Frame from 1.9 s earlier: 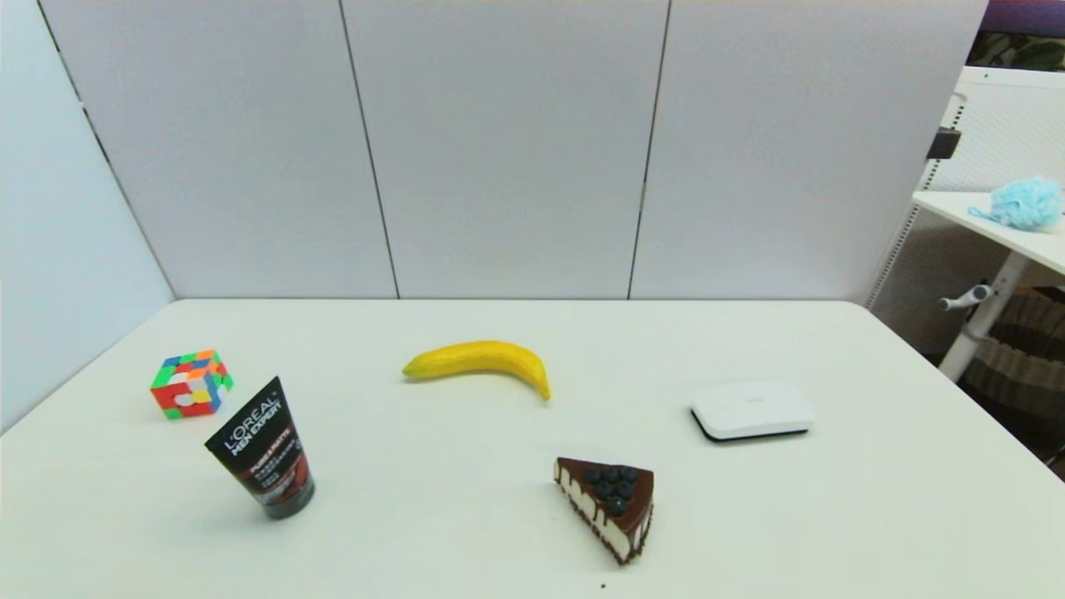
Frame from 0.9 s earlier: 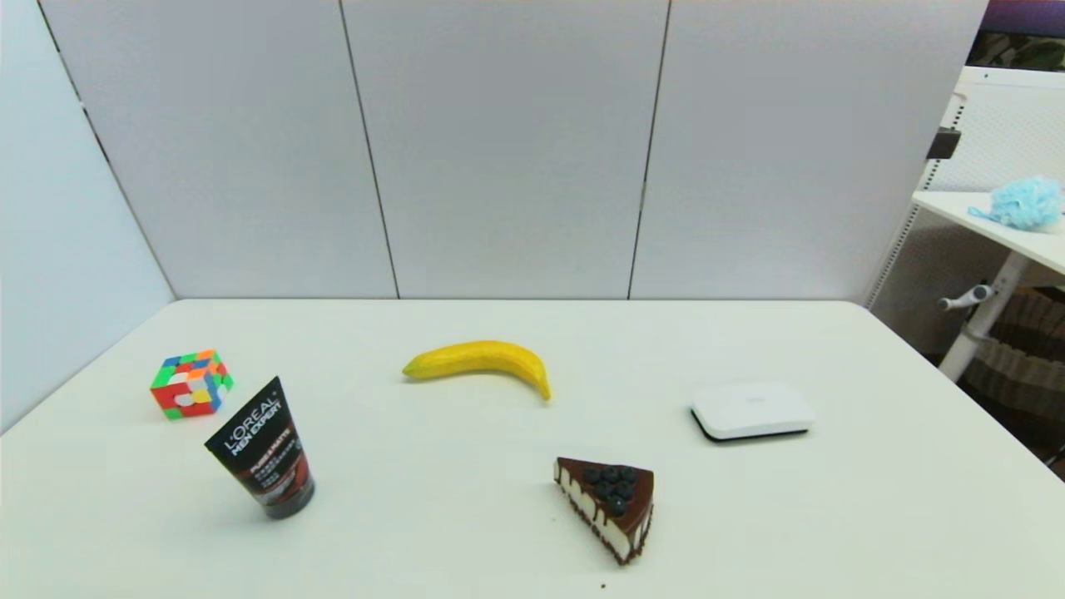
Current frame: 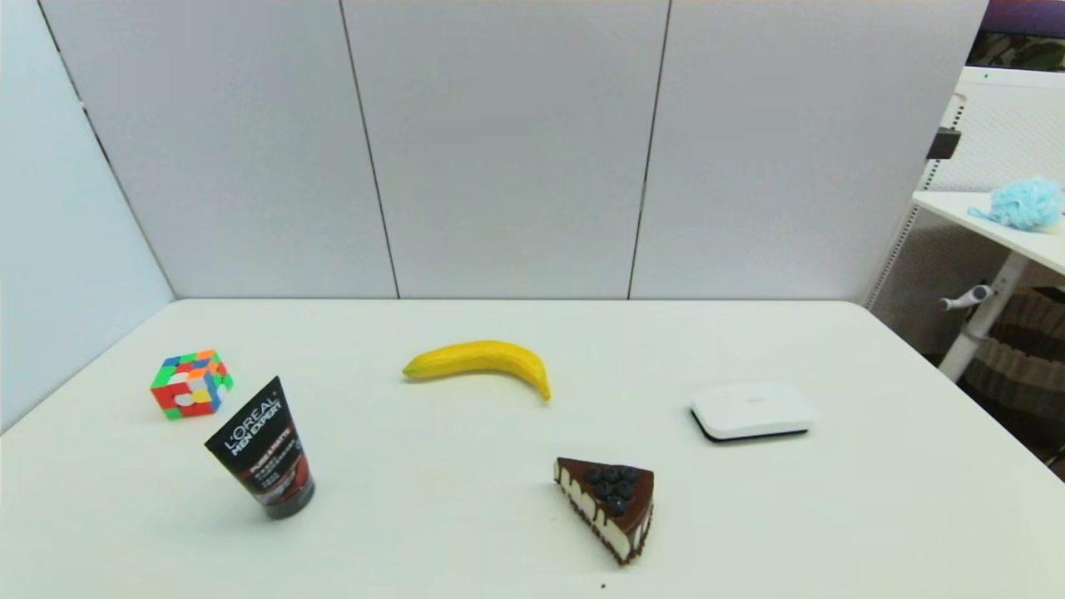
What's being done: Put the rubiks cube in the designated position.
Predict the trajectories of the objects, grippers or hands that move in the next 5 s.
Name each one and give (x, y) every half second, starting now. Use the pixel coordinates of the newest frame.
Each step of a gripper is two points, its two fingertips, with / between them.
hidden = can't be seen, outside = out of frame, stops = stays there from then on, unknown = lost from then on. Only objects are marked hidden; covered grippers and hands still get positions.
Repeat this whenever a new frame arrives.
multicolored Rubik's cube: (191, 384) (191, 384) (191, 384) (191, 384) (191, 384) (191, 384) (191, 384) (190, 384) (177, 374) (153, 356) (91, 391)
robot's left gripper: outside outside outside/(81, 136) (75, 269)/(187, 266) (53, 353)/(161, 339) (114, 371)/(207, 355) (138, 381)/(227, 367) (150, 393)/(236, 380) (171, 395)/(220, 389) (137, 368)/(189, 368) (57, 381)/(121, 382)

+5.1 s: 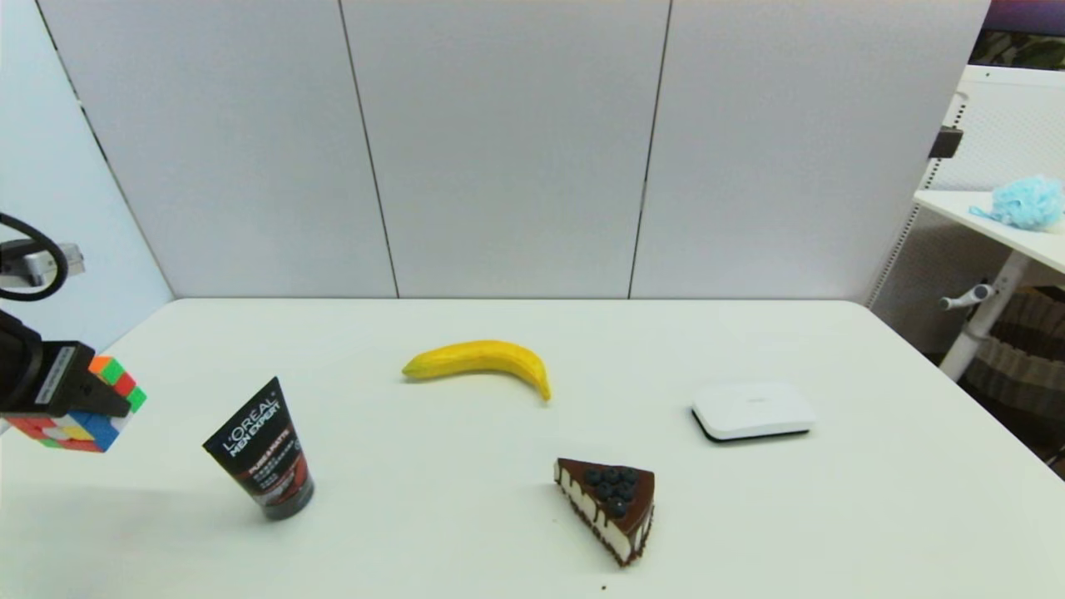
multicolored Rubik's cube: (73, 401) (109, 450) (138, 489) (145, 496) stops
robot's left gripper: (47, 413)/(113, 414) (70, 495)/(133, 496) (113, 504)/(170, 504) (116, 502)/(190, 503) (58, 331)/(159, 337) outside outside/(42, 522) outside outside stops

